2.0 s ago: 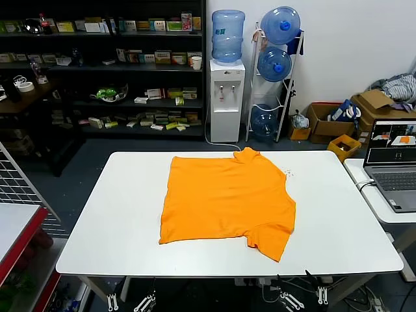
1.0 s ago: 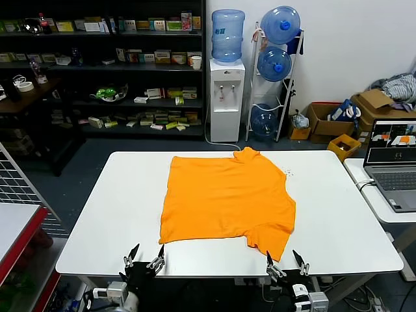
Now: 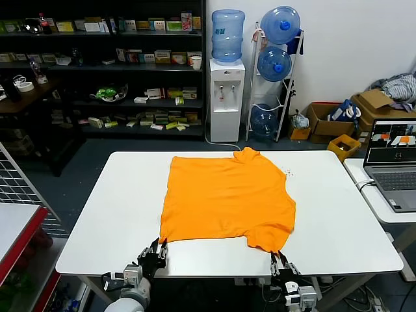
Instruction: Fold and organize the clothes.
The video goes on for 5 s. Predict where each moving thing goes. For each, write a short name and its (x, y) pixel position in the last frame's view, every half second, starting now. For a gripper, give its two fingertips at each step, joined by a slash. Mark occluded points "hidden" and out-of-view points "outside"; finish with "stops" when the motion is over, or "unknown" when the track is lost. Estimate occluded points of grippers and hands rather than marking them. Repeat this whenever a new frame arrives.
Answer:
orange T-shirt: (228, 200) (228, 210) (229, 220) (231, 224) (230, 211) (227, 206) stops
robot's left gripper: (157, 237)/(166, 238) (161, 238)/(162, 238) (152, 255)/(153, 255) (153, 260)/(154, 260) (155, 233)/(156, 233) (156, 216)/(157, 216) (156, 210)/(160, 210) (145, 218)/(164, 217) (147, 234)/(171, 233) (149, 232)/(173, 230) (158, 233)/(169, 232)
robot's right gripper: (279, 254)/(272, 255) (277, 259)/(275, 259) (291, 279)/(289, 279) (295, 265)/(292, 265) (292, 231)/(289, 231) (285, 212)/(283, 212) (277, 197)/(272, 197) (289, 201)/(270, 205) (301, 228)/(277, 232) (298, 234)/(280, 236) (292, 236)/(288, 237)

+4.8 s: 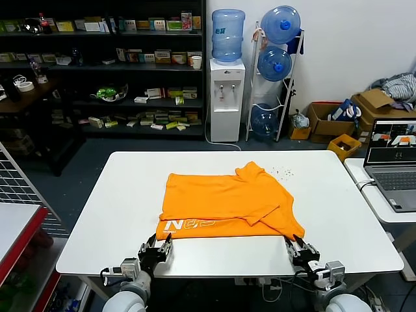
orange T-shirt: (228, 205) (228, 205) (227, 209) (230, 225) (231, 227) stops
robot's left gripper: (154, 233)/(170, 232) (162, 232)/(165, 232) (154, 232)/(156, 232) (151, 248)/(153, 248) (147, 252)/(157, 252) (142, 218)/(165, 218) (151, 188)/(171, 188) (154, 187)/(173, 187) (162, 189)/(176, 190) (171, 190)/(173, 191) (169, 186)/(171, 186)
robot's right gripper: (295, 236)/(285, 237) (293, 235)/(292, 236) (302, 237)/(300, 237) (310, 261)/(308, 262) (323, 259)/(308, 261) (312, 209)/(288, 209) (281, 180)/(261, 179) (270, 181)/(251, 182) (263, 185)/(252, 185) (257, 184)/(255, 184) (263, 177)/(261, 177)

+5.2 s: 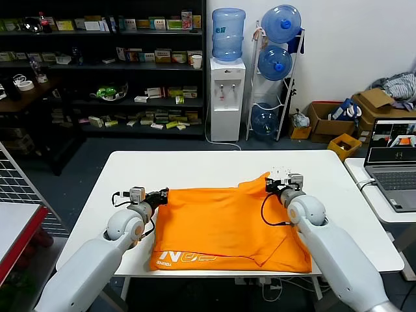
orange T-shirt: (231, 228) (232, 234) (232, 239) (233, 245) (233, 245) (233, 245) (214, 242) (170, 235) (137, 231) (148, 232) (153, 233)
robot's left gripper: (168, 188)/(169, 188) (161, 197)/(163, 197) (164, 217)/(166, 217) (157, 227)/(172, 229) (152, 242)/(175, 243) (159, 245)/(170, 245) (162, 239)/(164, 239) (119, 223)/(121, 222) (60, 209)/(62, 209) (120, 216)/(122, 216) (160, 220)/(162, 220)
robot's right gripper: (268, 181)/(266, 181) (280, 200)/(278, 200) (287, 222)/(284, 222) (300, 231)/(282, 232) (308, 236)/(282, 236) (309, 237)/(283, 237) (308, 236)/(283, 236) (302, 231)/(277, 231) (298, 231)/(273, 231) (301, 236)/(276, 235) (300, 240)/(275, 239)

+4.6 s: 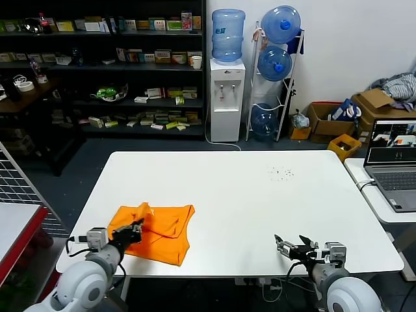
orange T-shirt: (153, 233) (154, 233) (154, 233) (155, 233) (155, 233) (155, 233) (155, 233) (151, 231) (123, 227) (99, 223) (99, 221)
robot's left gripper: (132, 218)/(134, 218) (163, 219)/(166, 219) (156, 218)/(174, 218) (116, 217)/(139, 218) (108, 222)/(129, 224) (114, 224)/(130, 226) (124, 223)/(127, 224) (128, 219)/(129, 219) (105, 208)/(107, 208) (67, 196)/(69, 196) (77, 198)/(79, 198)
robot's right gripper: (301, 237)/(276, 236) (300, 240)/(275, 239) (298, 240)/(273, 239) (297, 240)/(272, 239) (298, 241)/(274, 240) (299, 242)/(274, 241) (298, 242)/(274, 241) (298, 242)/(274, 241) (295, 240)/(271, 239) (290, 237)/(266, 237) (292, 239)/(267, 238)

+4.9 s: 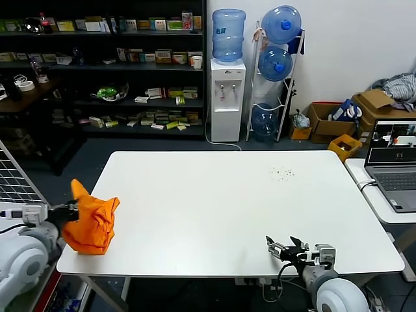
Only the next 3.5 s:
orange T-shirt: (90, 222) (138, 219) (187, 217) (219, 216) (223, 218) stops
robot's left gripper: (65, 197)/(67, 197) (164, 209)/(165, 209) (231, 203)/(232, 203) (249, 204)/(252, 204) (218, 186)/(233, 184) (150, 201)/(175, 203) (133, 218)/(161, 222) (130, 222)/(159, 226)
robot's right gripper: (291, 238)/(267, 238) (303, 250)/(277, 247) (310, 254)/(284, 250) (313, 251)/(287, 247) (323, 228)/(296, 228) (336, 221)/(308, 224) (338, 224)/(308, 227) (336, 226)/(306, 228)

